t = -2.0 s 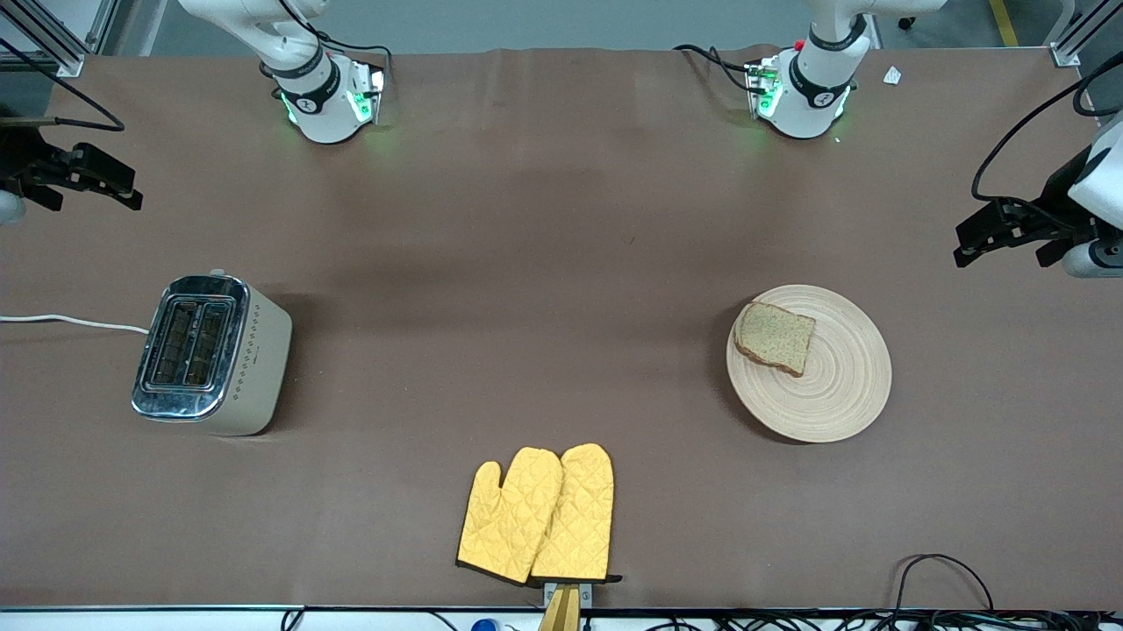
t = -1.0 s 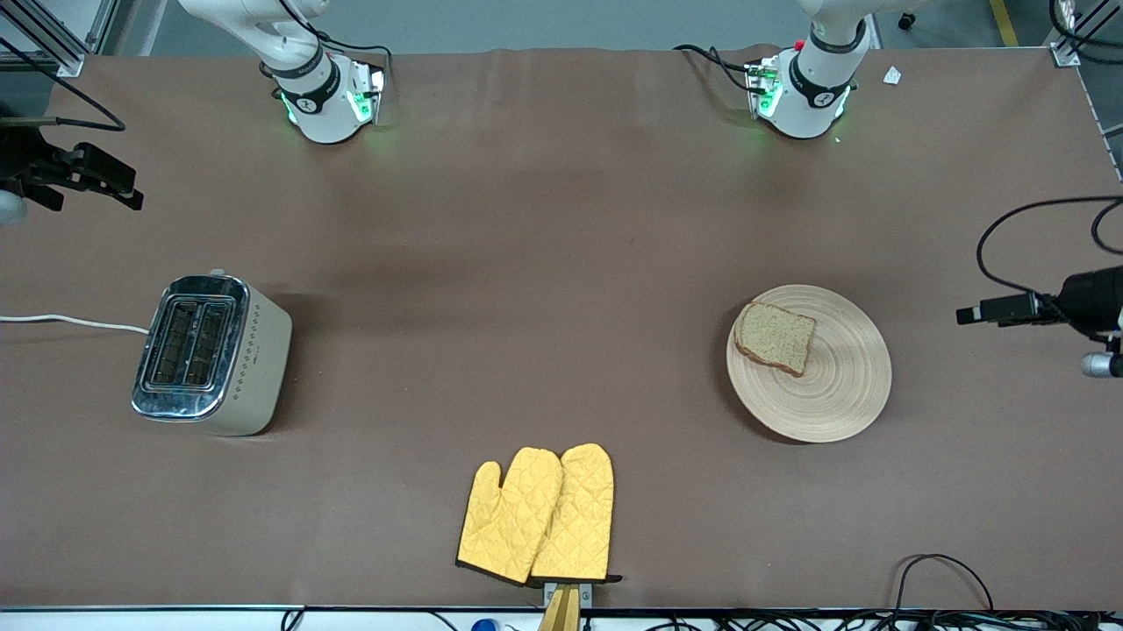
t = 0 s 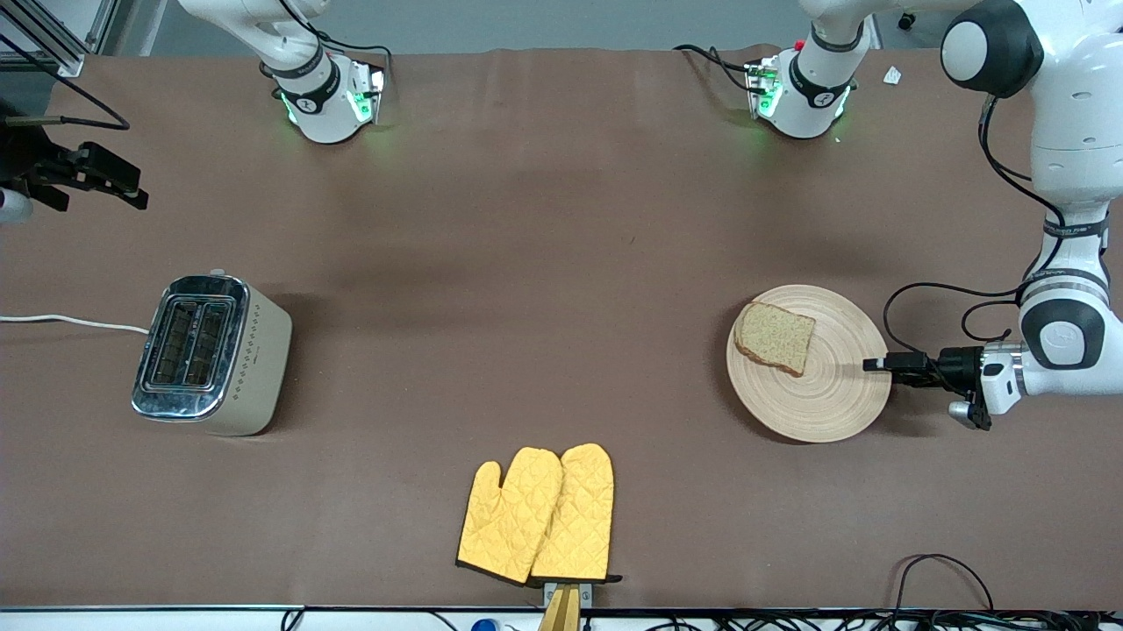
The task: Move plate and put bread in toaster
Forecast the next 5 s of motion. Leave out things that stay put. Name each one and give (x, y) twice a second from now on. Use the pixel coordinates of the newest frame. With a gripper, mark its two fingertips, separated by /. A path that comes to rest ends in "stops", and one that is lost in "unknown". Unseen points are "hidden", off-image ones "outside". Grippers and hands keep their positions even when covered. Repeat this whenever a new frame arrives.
round wooden plate: (809, 363) (792, 361) (770, 359) (734, 359) (615, 388) (499, 378) (472, 358) (456, 348) stops
slice of bread: (776, 338) (760, 336) (739, 332) (704, 331) (583, 363) (462, 362) (441, 343) (429, 331) stops
robot's left gripper: (864, 366)/(880, 377) (860, 370)/(869, 376) (853, 372)/(856, 374) (792, 377)/(793, 379) (679, 400)/(682, 401) (558, 373)/(562, 374) (519, 353)/(523, 354) (512, 349)/(515, 350) (521, 369)/(543, 376) (618, 397)/(648, 406) (761, 386)/(800, 398)
robot's right gripper: (70, 205)/(143, 203) (72, 205)/(145, 203) (78, 204)/(151, 201) (77, 205)/(151, 201) (77, 204)/(150, 201) (77, 203)/(150, 200) (74, 202)/(147, 199) (77, 204)/(150, 201) (104, 231)/(173, 230) (154, 263)/(216, 263) (267, 291)/(322, 298)

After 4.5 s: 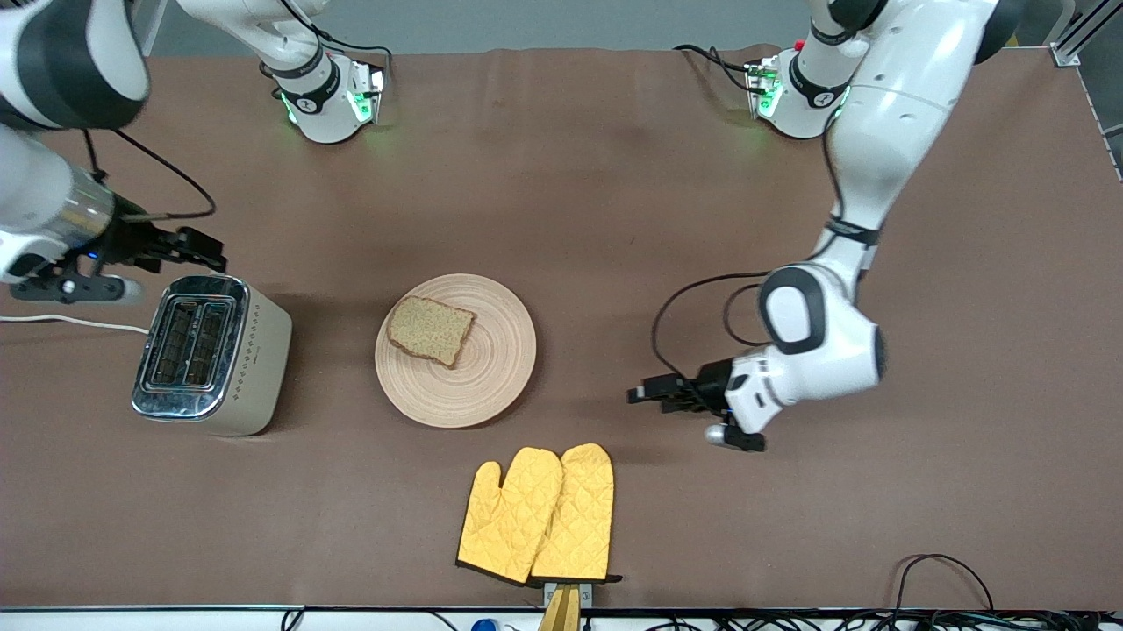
slice of bread: (430, 331) (430, 331) (430, 331) (430, 331) (430, 331) (430, 331) (430, 331) (430, 331) (431, 333) (417, 330) (398, 326)
robot's left gripper: (628, 398)/(658, 407) (769, 383)/(809, 396) (884, 333)/(943, 353) (936, 312)/(1008, 333) (973, 292)/(1049, 301) (970, 287)/(1047, 296) (952, 272)/(1031, 283) (945, 247)/(1024, 256) (943, 258)/(1020, 266) stops
robot's right gripper: (162, 267)/(223, 267) (273, 294)/(328, 301) (342, 322)/(390, 333) (358, 322)/(403, 334) (367, 310)/(409, 324) (377, 310)/(410, 322) (384, 310)/(411, 321) (391, 313)/(406, 319) (393, 314)/(403, 318) (397, 316)/(398, 317) (393, 313)/(394, 313)

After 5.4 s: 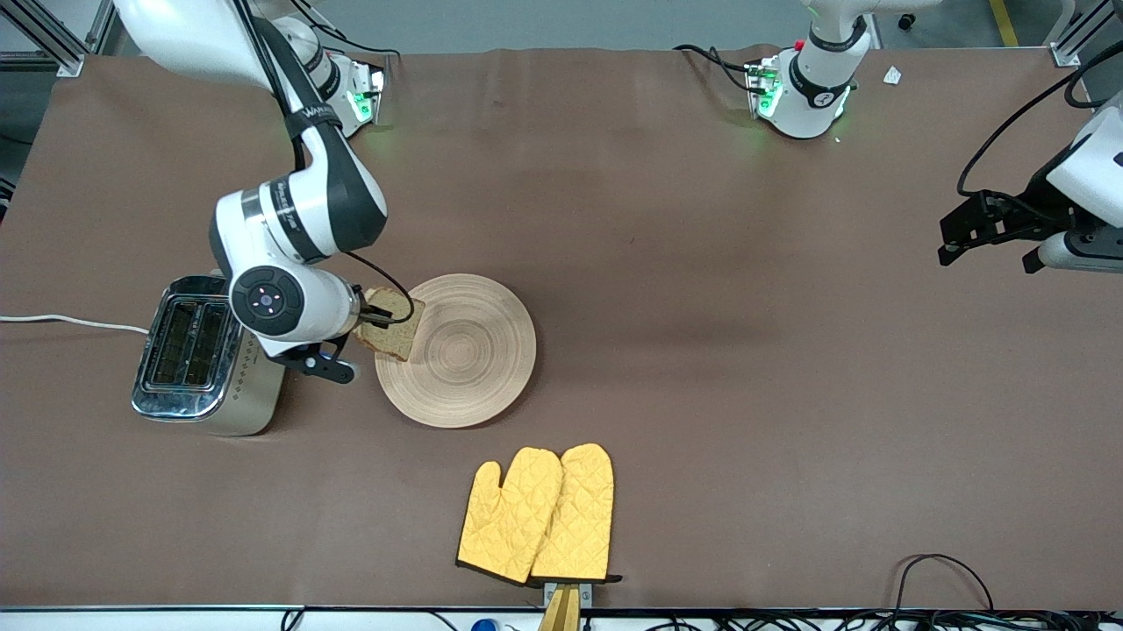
slice of bread: (381, 323) (342, 328) hidden hidden (146, 315) (152, 320) (159, 325) (164, 328) (179, 334) (194, 340) (202, 347)
robot's right gripper: (364, 309)/(364, 309) (312, 305)/(313, 305) (238, 297)/(239, 297) (144, 300)/(146, 300) (110, 306)/(111, 307) (131, 315)/(132, 315) (137, 319)/(138, 319) (138, 320)/(139, 320) (156, 320)/(157, 321) (184, 331)/(185, 331) (194, 344)/(198, 344)

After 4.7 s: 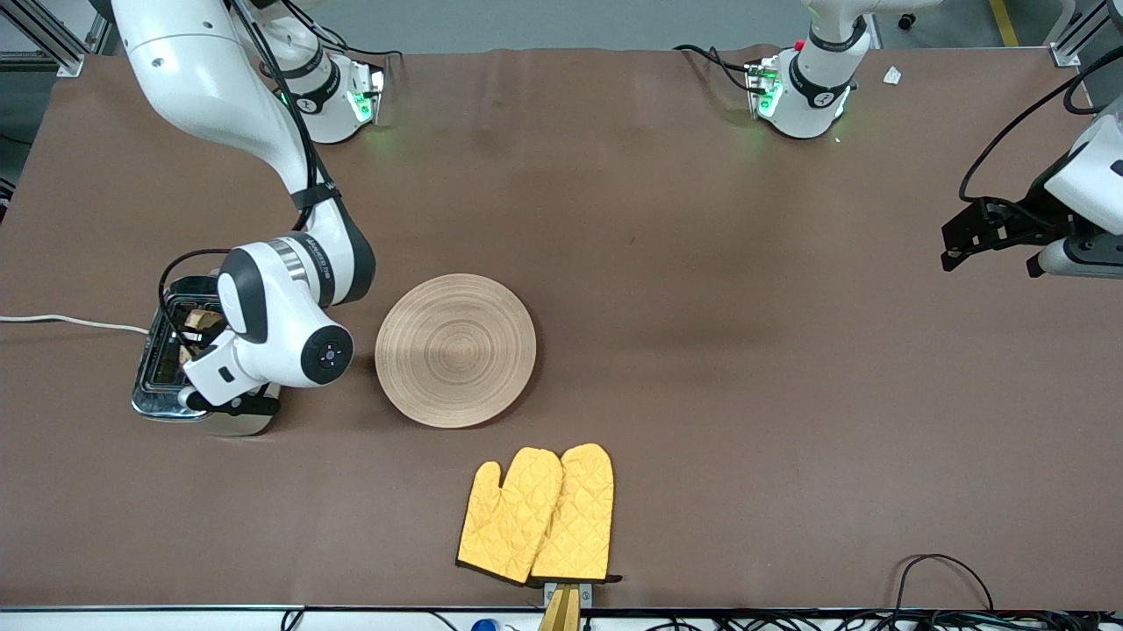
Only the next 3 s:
robot's right gripper: (189, 337)/(190, 337) (186, 343)/(206, 345) (173, 333)/(236, 344) (196, 297)/(265, 312) (152, 269)/(221, 289) (59, 245)/(130, 259) (43, 227)/(117, 231)

